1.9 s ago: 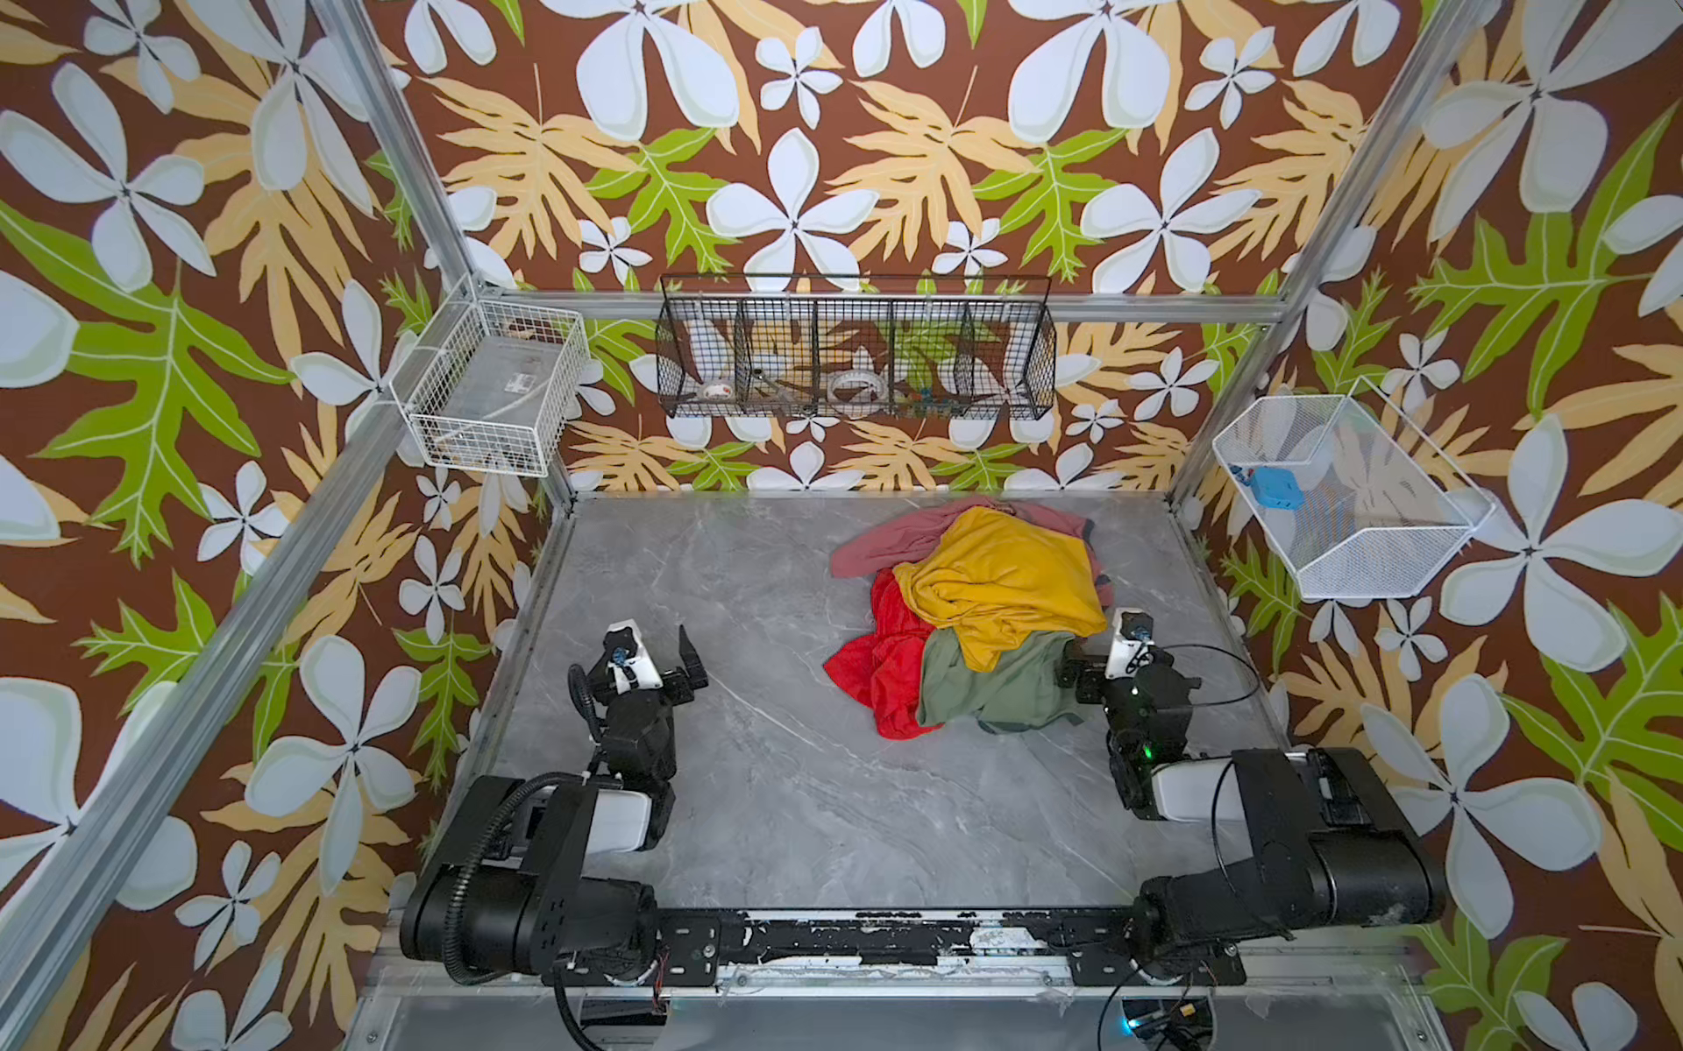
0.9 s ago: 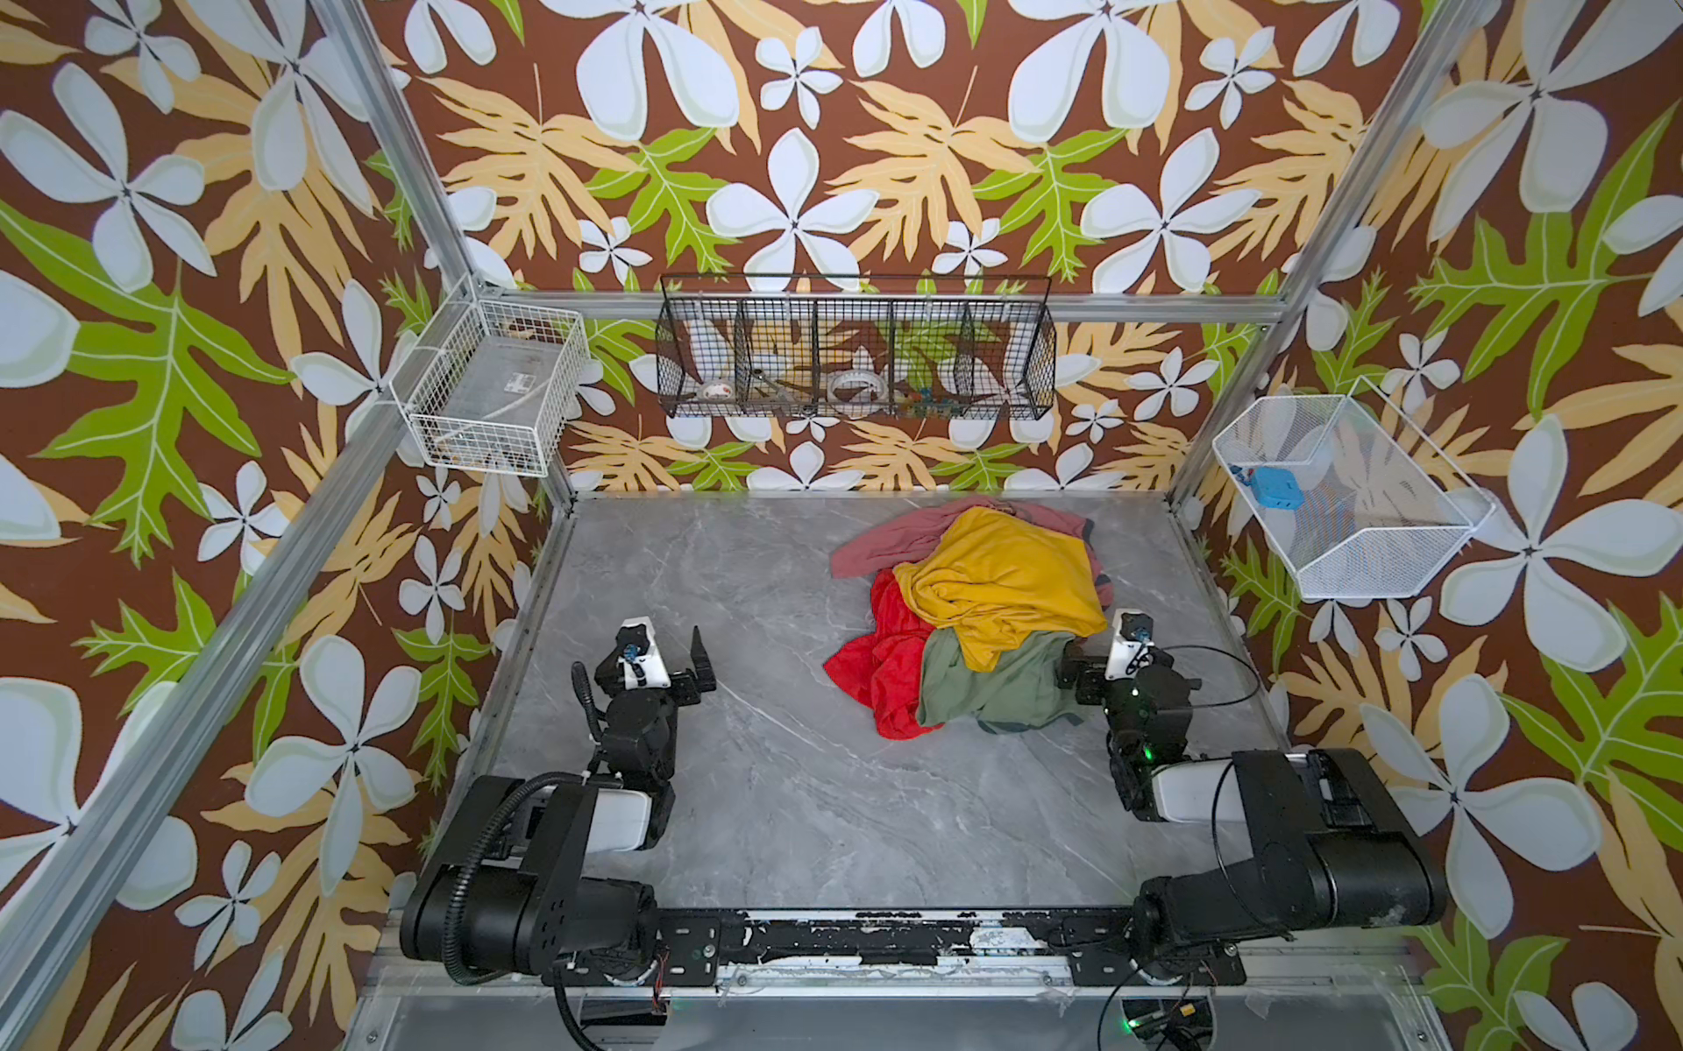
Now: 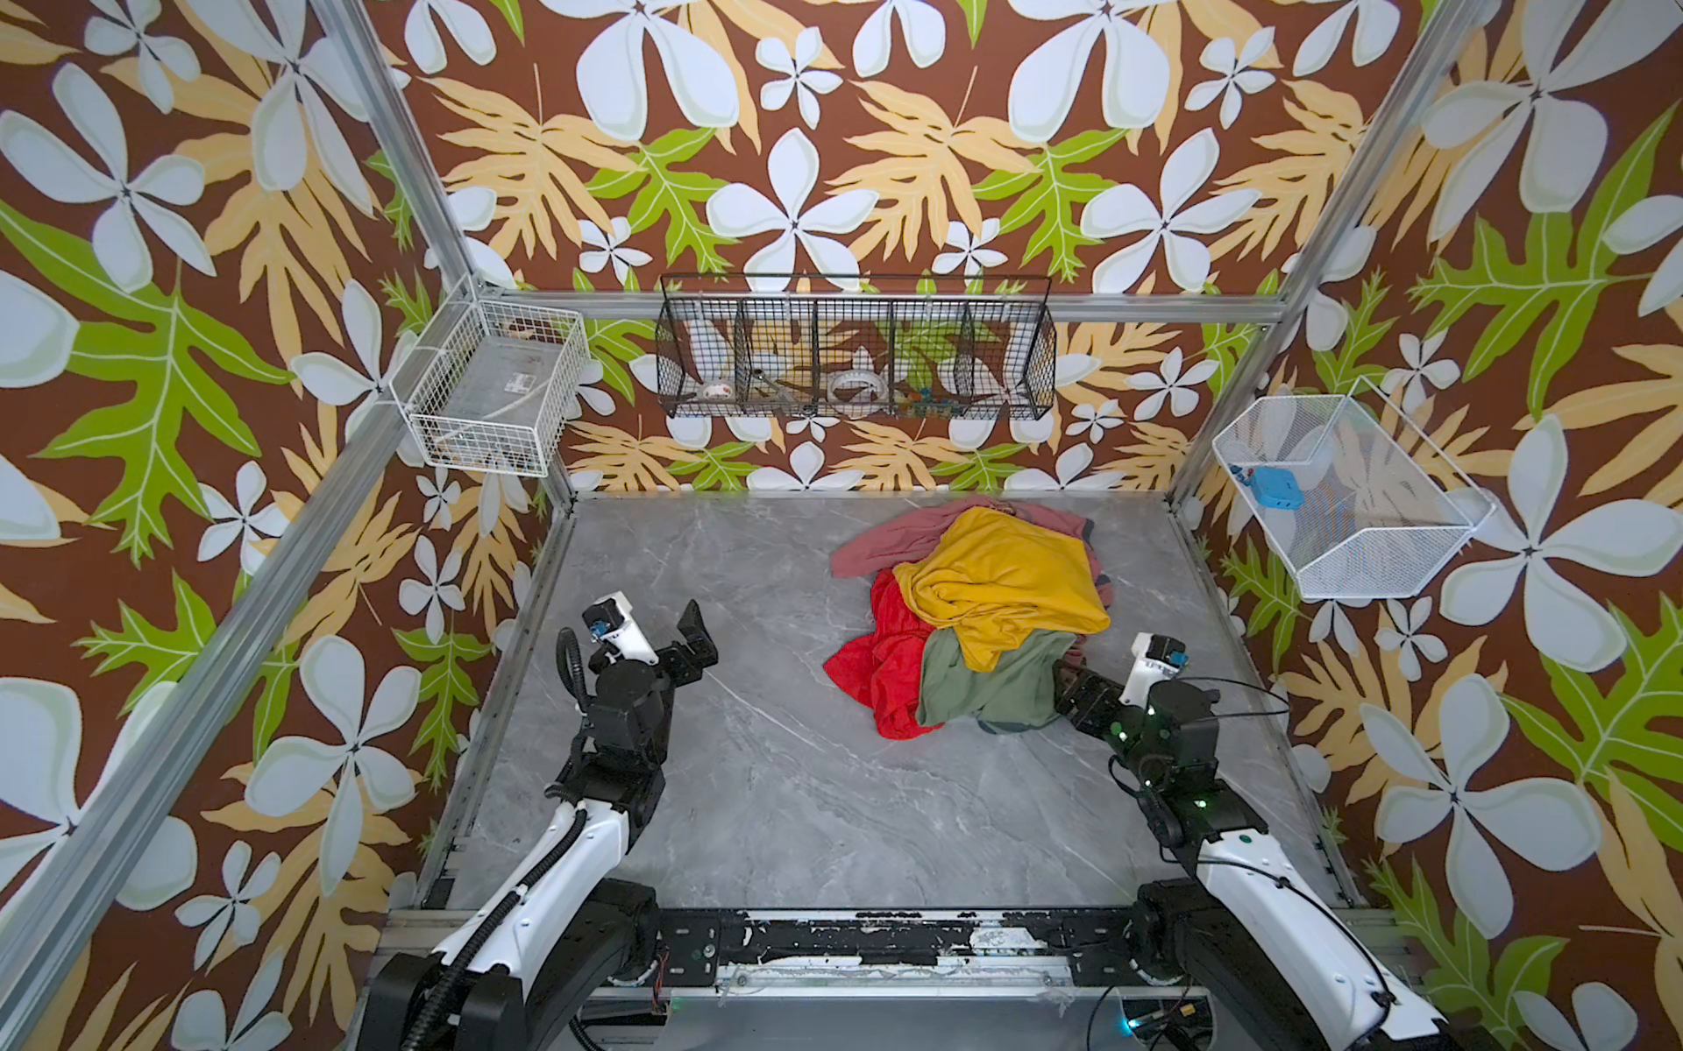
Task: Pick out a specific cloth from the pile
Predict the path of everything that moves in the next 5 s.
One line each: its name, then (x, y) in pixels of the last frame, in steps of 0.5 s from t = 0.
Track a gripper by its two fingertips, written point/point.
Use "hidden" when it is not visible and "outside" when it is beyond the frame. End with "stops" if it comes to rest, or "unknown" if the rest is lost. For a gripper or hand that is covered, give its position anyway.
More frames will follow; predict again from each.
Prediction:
green cloth: (999, 675) (999, 675) (999, 675) (996, 675) (1001, 677) (989, 699) (986, 699) (978, 699) (973, 709) (955, 675) (918, 641)
robot's left gripper: (630, 626)/(693, 604) (640, 634)/(701, 612) (644, 638)/(706, 617) (657, 635)/(721, 615) (706, 618)/(769, 611) (924, 610)/(973, 643) (993, 626)/(1021, 650) (994, 613)/(998, 615) (1001, 631)/(1006, 633) (986, 585)/(991, 588) (931, 531)/(937, 534)
robot's right gripper: (1056, 664)/(1099, 683) (1017, 684)/(1054, 703) (1010, 687)/(1025, 694) (1016, 662)/(1018, 662) (1017, 598)/(1019, 598) (991, 594)/(993, 594) (988, 596)/(990, 596) (1000, 586)/(1052, 589) (1043, 610)/(1108, 622) (1057, 614)/(1124, 630) (1046, 614)/(1110, 628)

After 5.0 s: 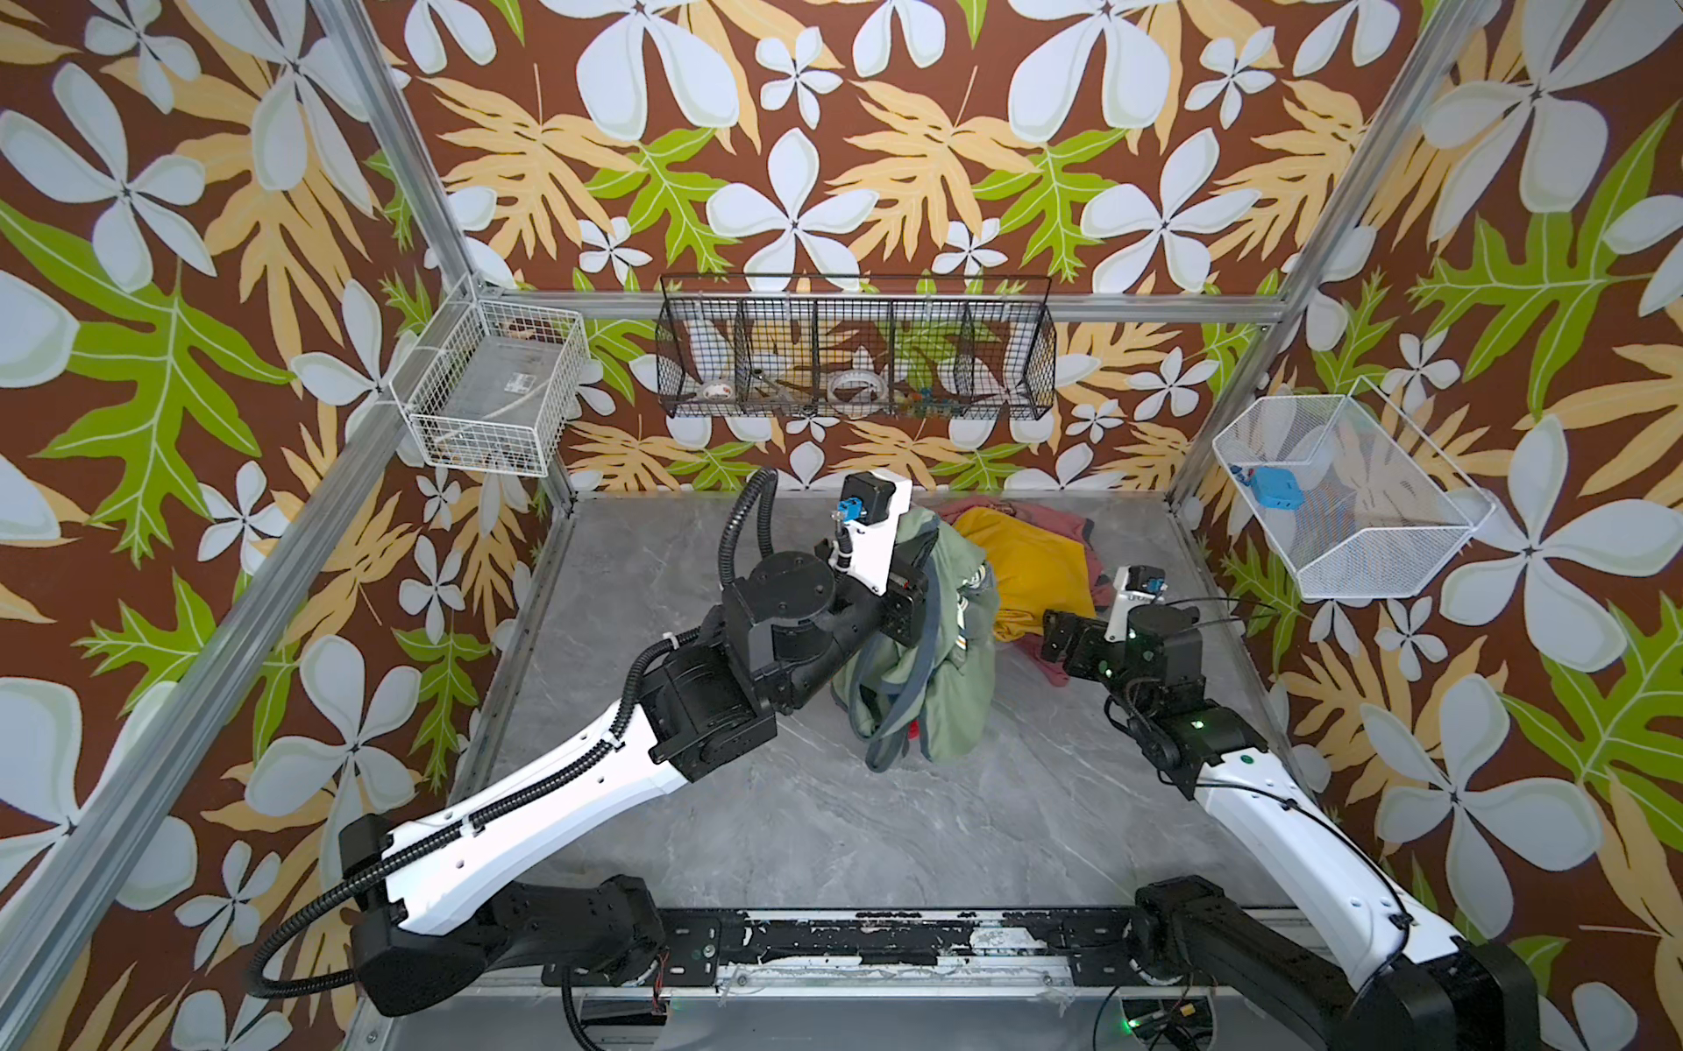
green cloth: (918, 641) (789, 648) (709, 624) (690, 588) (693, 638) (697, 654) (699, 654) (700, 657) (702, 664) (702, 665) (692, 637)
robot's left gripper: (931, 531)/(937, 534) (771, 511)/(777, 512) (669, 511)/(675, 511) (660, 493)/(666, 492) (672, 618)/(677, 616) (700, 677)/(704, 675) (710, 674)/(715, 673) (683, 686)/(738, 666) (644, 641)/(712, 621) (677, 663)/(737, 656) (702, 628)/(706, 628)
robot's right gripper: (1046, 614)/(1110, 628) (1041, 613)/(1102, 628) (1035, 612)/(1095, 627) (1033, 611)/(1090, 627) (1026, 616)/(1082, 632) (1023, 611)/(1077, 626) (1023, 610)/(1076, 622) (1027, 610)/(1084, 622) stops

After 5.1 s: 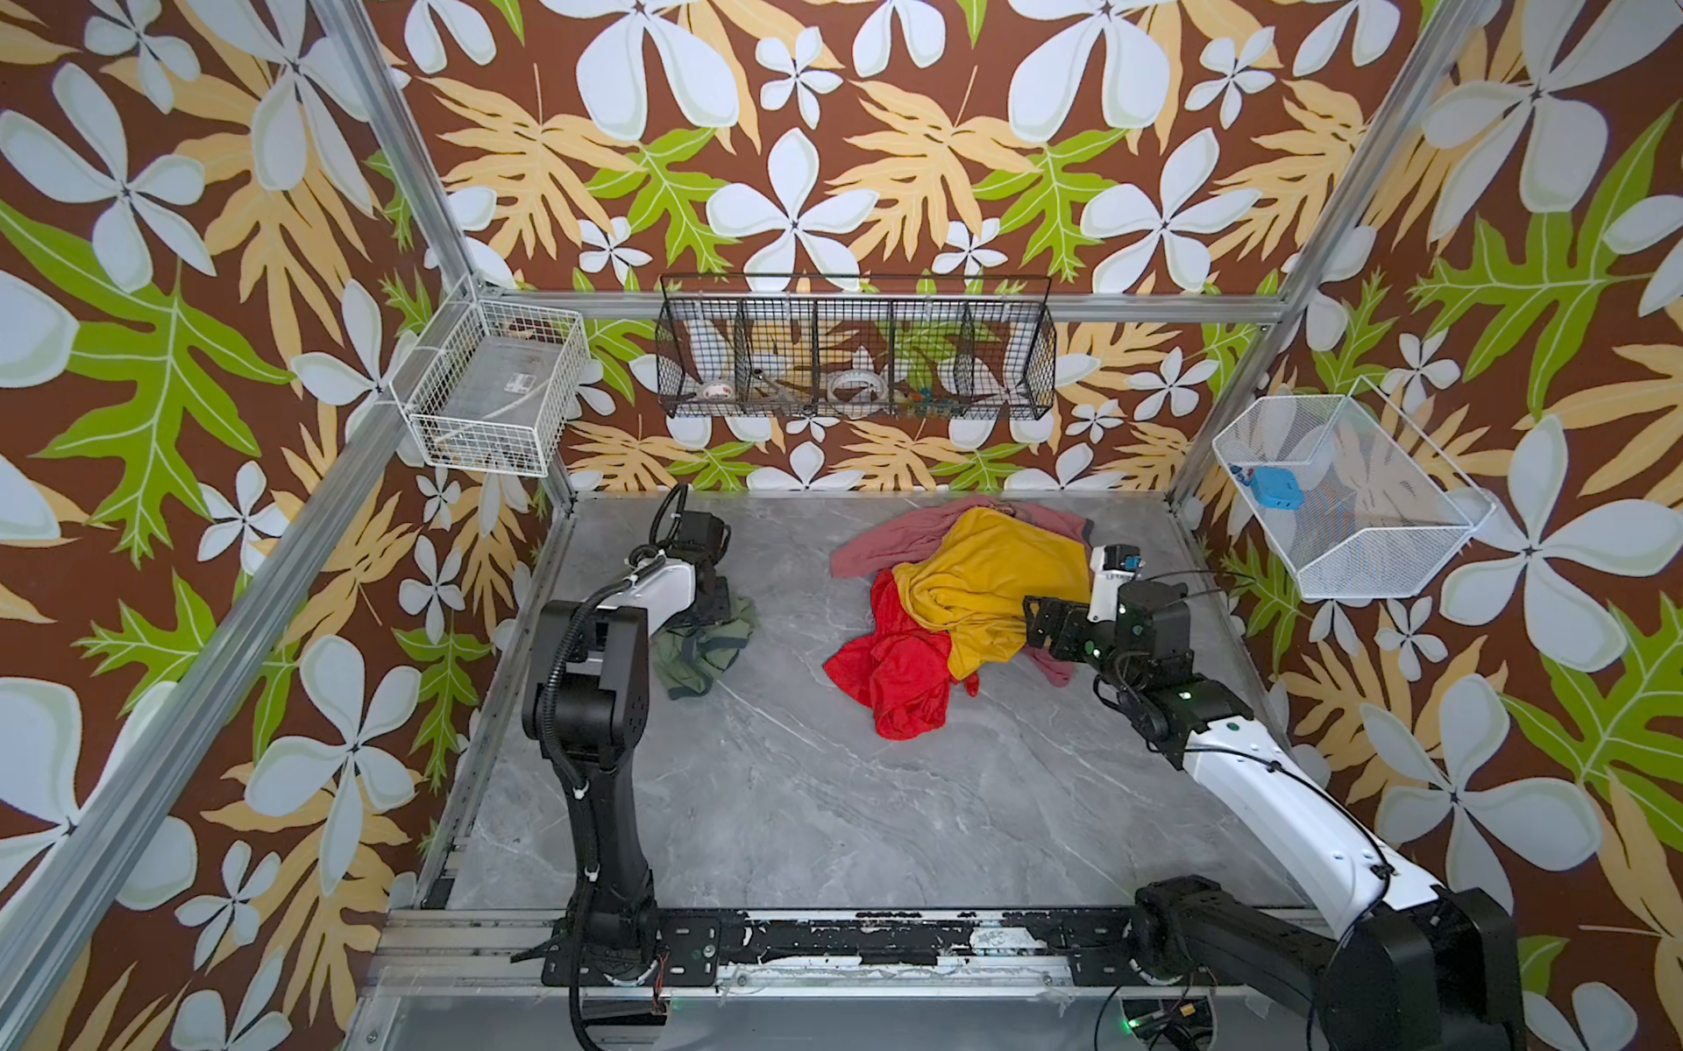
green cloth: (689, 631) (690, 584) stops
robot's left gripper: (696, 613)/(704, 612) (697, 577)/(704, 577) (665, 578)/(723, 573) (645, 565)/(712, 551) (620, 628)/(689, 606) (600, 642)/(669, 615) (586, 658)/(656, 627) (590, 665)/(660, 637) (618, 661)/(687, 646) (622, 645)/(691, 633) (622, 645)/(692, 633)
robot's right gripper: (1026, 600)/(1085, 609) (1030, 599)/(1090, 609) (1029, 603)/(1093, 607) (1058, 599)/(1129, 596) (1072, 646)/(1142, 644) (1074, 651)/(1139, 652) (1062, 642)/(1120, 640) stops

